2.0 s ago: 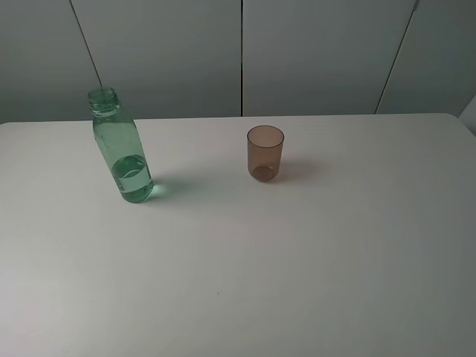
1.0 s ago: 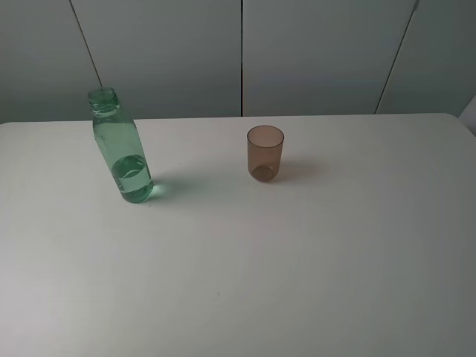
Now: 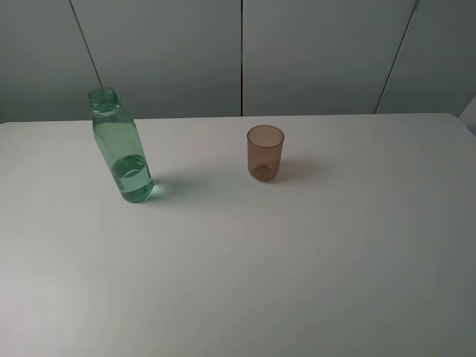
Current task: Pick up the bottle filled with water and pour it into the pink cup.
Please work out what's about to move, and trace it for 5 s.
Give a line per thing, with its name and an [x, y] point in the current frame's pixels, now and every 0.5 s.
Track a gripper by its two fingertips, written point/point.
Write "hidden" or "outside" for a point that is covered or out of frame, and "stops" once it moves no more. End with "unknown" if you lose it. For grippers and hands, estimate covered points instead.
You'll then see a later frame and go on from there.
black robot gripper: outside outside [4, 145]/[77, 167] [19, 152]/[87, 173] [34, 157]/[97, 178] [47, 160]/[108, 182] [60, 162]/[120, 186] [76, 154]/[134, 178] [88, 147]/[141, 170] [98, 143]/[149, 164] [104, 145]/[151, 166]

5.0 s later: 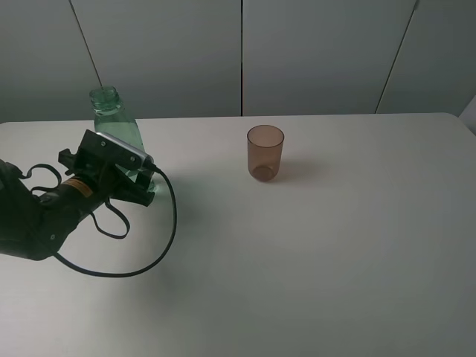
green transparent bottle: [123, 144] [128, 143] [142, 116] [164, 97] [197, 86] [229, 76] [237, 83] [241, 93] [242, 97] stops
black robot gripper: [104, 145]/[151, 166] [108, 146]/[148, 164] [122, 120]/[159, 141] [146, 98]/[178, 122] [183, 80]/[206, 107] [220, 62]/[235, 93] [231, 66]/[239, 99] [238, 73]/[239, 108] [241, 75]/[238, 110] [241, 73]/[236, 108] [240, 72]/[234, 107]

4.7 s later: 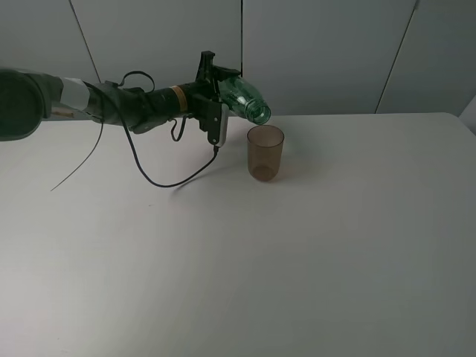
green transparent bottle: [241, 97] [241, 97] [241, 97] [242, 96] [242, 96] [243, 94] [244, 93] [242, 92] [241, 92] [242, 88] [242, 81]
black robot gripper: [240, 72]/[235, 107] [240, 72]/[233, 106] [241, 72]/[233, 106] [241, 72]/[233, 106] [242, 71]/[233, 105] [243, 69]/[234, 103] [243, 68]/[233, 101] [241, 67]/[231, 100] [240, 67]/[230, 99] [242, 62]/[230, 96] [242, 55]/[230, 89]

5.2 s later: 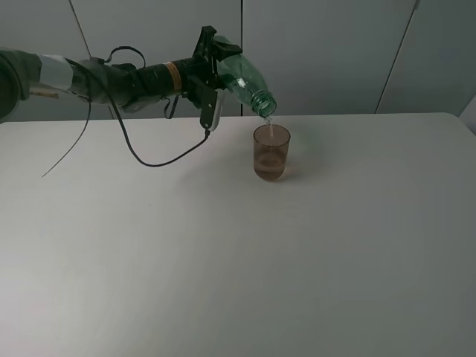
green transparent bottle: [242, 77] [243, 73] [246, 78] [249, 82] [250, 82] [251, 78] [252, 75] [255, 62] [239, 79] [173, 54] [130, 73]
black robot gripper: [242, 50]/[230, 83] [244, 46]/[231, 79] [249, 51]/[233, 82] [254, 56]/[236, 84] [256, 56]/[236, 83] [258, 52]/[239, 77] [261, 49]/[242, 73] [260, 33]/[242, 64] [233, 59]/[231, 94] [156, 62]/[185, 79] [116, 91]/[151, 95]

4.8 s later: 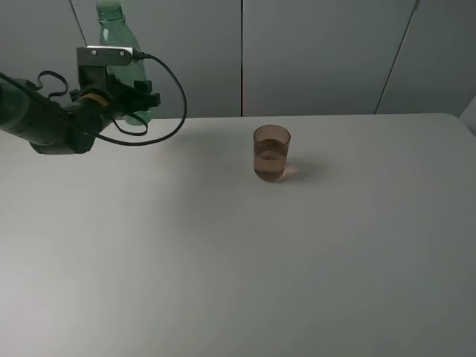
green transparent bottle: [126, 65] [135, 86] [126, 108] [114, 114] [113, 114] [110, 115] [108, 116] stops
black robot gripper: [112, 83]/[148, 86] [121, 103]/[156, 107] [111, 122]/[146, 128] [100, 127]/[136, 132] [99, 128]/[136, 133] [88, 136]/[134, 141] [77, 144]/[133, 150] [64, 150]/[120, 155] [50, 154]/[105, 159] outside outside

